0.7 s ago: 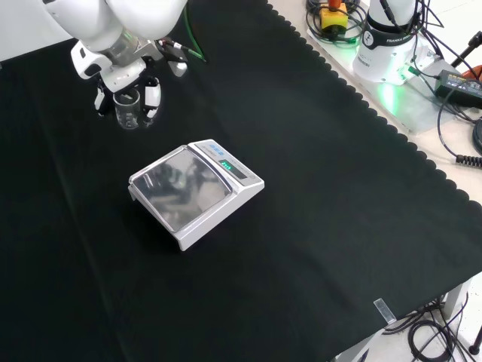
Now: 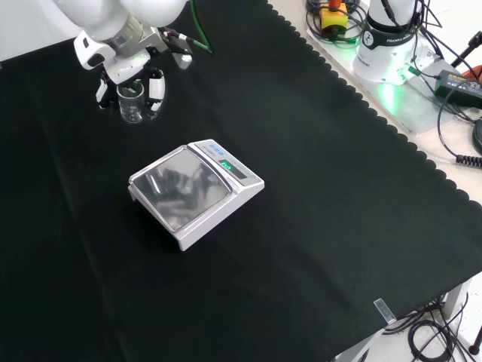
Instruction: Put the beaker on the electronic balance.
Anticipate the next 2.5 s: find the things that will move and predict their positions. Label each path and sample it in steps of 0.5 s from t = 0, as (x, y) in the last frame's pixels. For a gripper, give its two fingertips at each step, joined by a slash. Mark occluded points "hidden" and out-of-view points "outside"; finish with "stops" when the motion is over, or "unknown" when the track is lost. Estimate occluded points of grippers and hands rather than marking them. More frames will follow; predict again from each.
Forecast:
clear glass beaker: (132, 102) (140, 114) (149, 127) (158, 141) (165, 153) (171, 164)
robot gripper: (117, 103)/(145, 98) (126, 117)/(154, 110) (135, 131)/(163, 123) (144, 145)/(171, 137) (151, 158)/(178, 149) (157, 170)/(184, 160)

